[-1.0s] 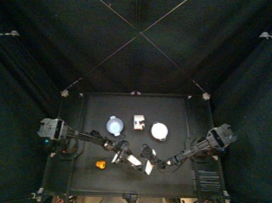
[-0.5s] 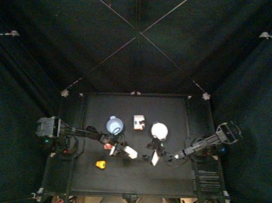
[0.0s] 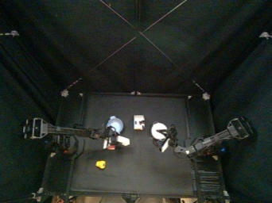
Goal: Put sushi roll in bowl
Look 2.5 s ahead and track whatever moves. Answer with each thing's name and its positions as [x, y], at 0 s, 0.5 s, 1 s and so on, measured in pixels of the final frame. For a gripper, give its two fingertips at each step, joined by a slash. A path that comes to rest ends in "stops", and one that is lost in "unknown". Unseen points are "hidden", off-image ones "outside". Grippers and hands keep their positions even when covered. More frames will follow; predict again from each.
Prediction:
sushi roll: [126, 144] [118, 133] [118, 130] [117, 128] stops
robot's left gripper: [123, 136]/[122, 144] [115, 125]/[116, 133] [116, 122]/[118, 129] stops

